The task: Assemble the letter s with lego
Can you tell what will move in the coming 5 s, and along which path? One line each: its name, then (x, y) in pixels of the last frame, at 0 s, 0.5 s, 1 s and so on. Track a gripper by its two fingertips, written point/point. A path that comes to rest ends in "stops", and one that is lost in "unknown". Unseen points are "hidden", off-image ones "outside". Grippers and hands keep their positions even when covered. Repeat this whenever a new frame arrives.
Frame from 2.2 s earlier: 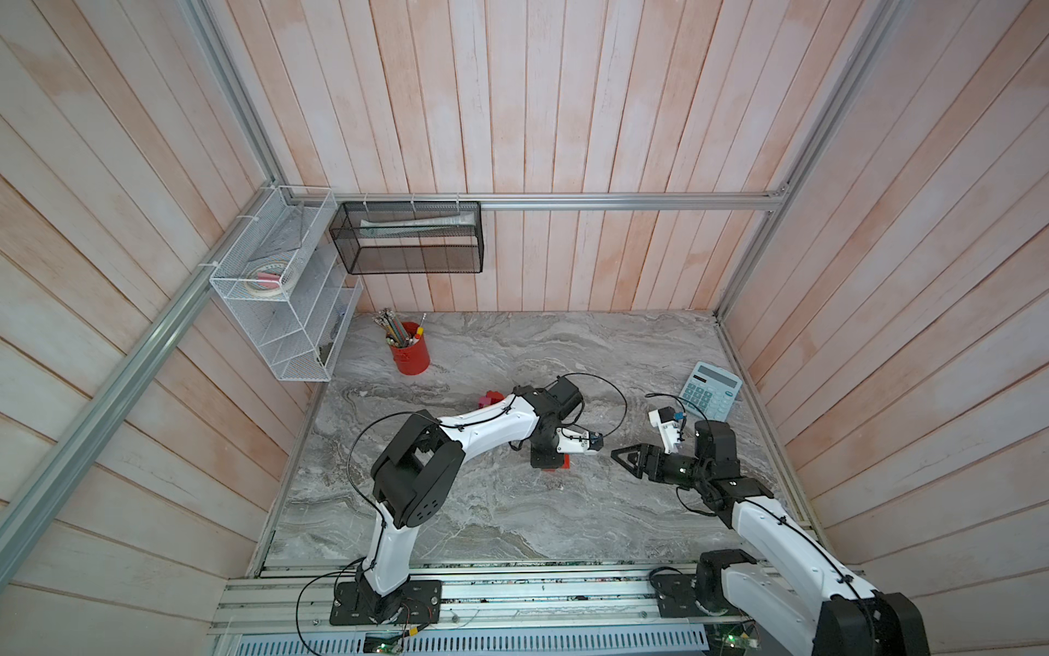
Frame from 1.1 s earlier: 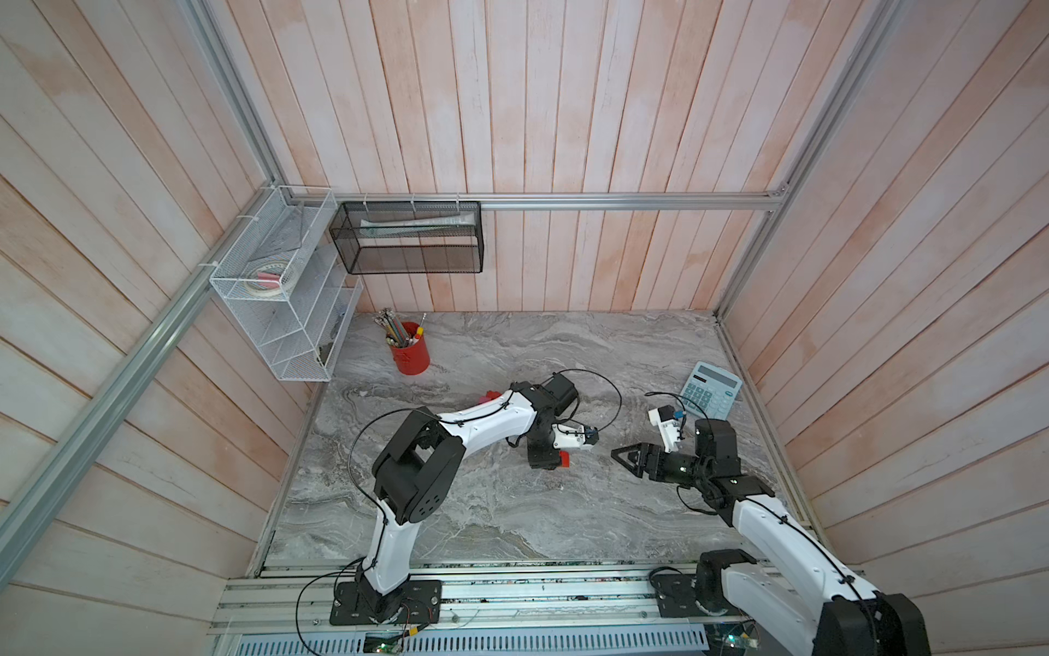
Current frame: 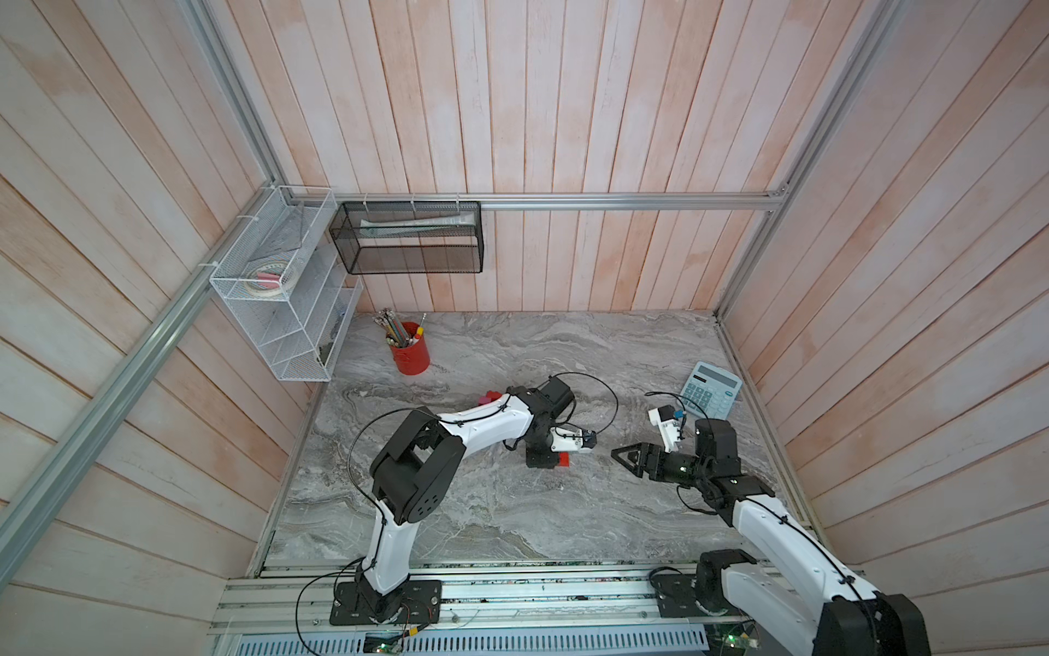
small red lego brick: (564, 459) (560, 448) (552, 418) stops
robot's left gripper: (550, 454)/(550, 467) (545, 450)/(546, 462) (536, 415)/(537, 427) stops
robot's right gripper: (613, 452)/(629, 456) (612, 446)/(626, 450) (595, 445)/(607, 454) (570, 432)/(580, 444) (556, 426)/(564, 438) (550, 421)/(557, 434) stops

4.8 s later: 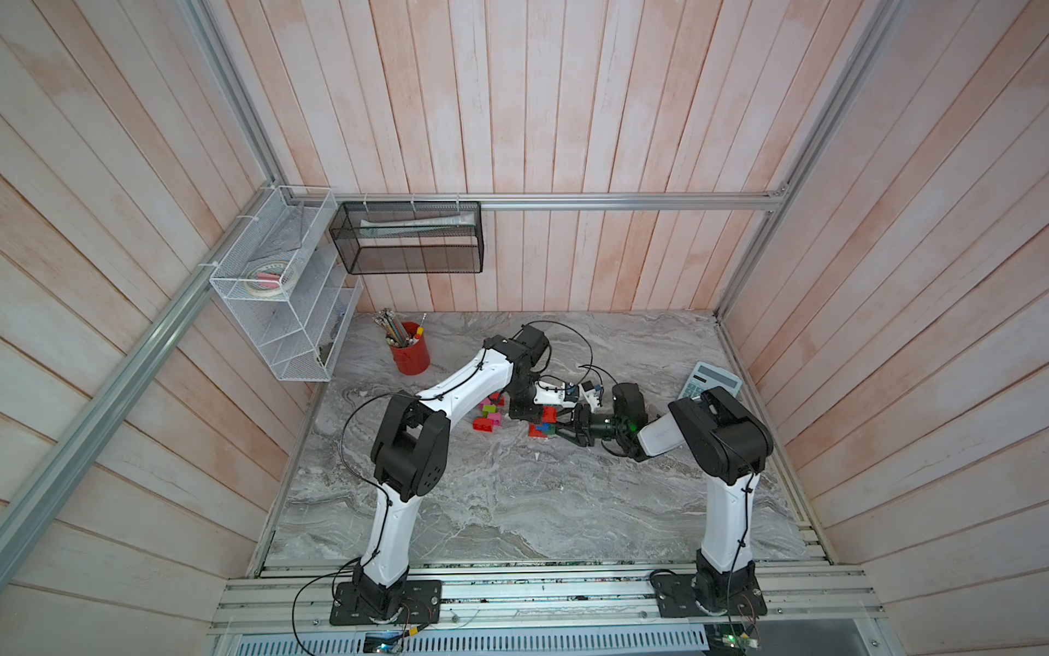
robot's left gripper: (538, 410)/(537, 422) (538, 410)/(537, 422) (538, 410)/(538, 424) (539, 408)/(539, 425) (540, 404)/(539, 430) (541, 390)/(544, 421) (526, 389)/(532, 421) (520, 394)/(527, 426) stops
robot's right gripper: (547, 420)/(552, 431) (547, 420)/(552, 431) (547, 420)/(551, 432) (548, 422)/(552, 433) (558, 424)/(563, 434) (565, 433)/(573, 432) (555, 437)/(566, 421) (547, 435)/(557, 417) (542, 432)/(549, 416) stops

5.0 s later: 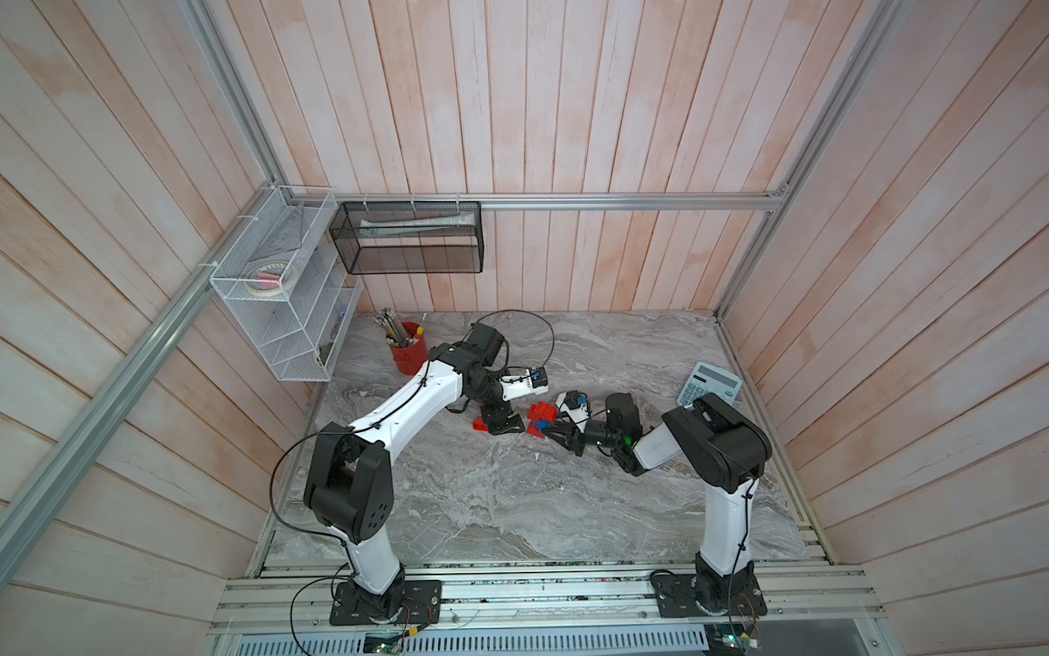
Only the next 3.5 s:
robot's left gripper: (515, 398)/(522, 430) (513, 383)/(523, 415) (513, 382)/(523, 413) (511, 382)/(522, 413) (512, 385)/(523, 415) (511, 385)/(523, 415) (503, 387)/(517, 417) (441, 382)/(472, 400)
robot's right gripper: (542, 431)/(546, 421) (541, 421)/(545, 415) (544, 416)/(546, 417) (540, 414)/(543, 418) (540, 415)/(543, 421) (540, 412)/(545, 420) (546, 406)/(556, 416) (564, 401)/(581, 408)

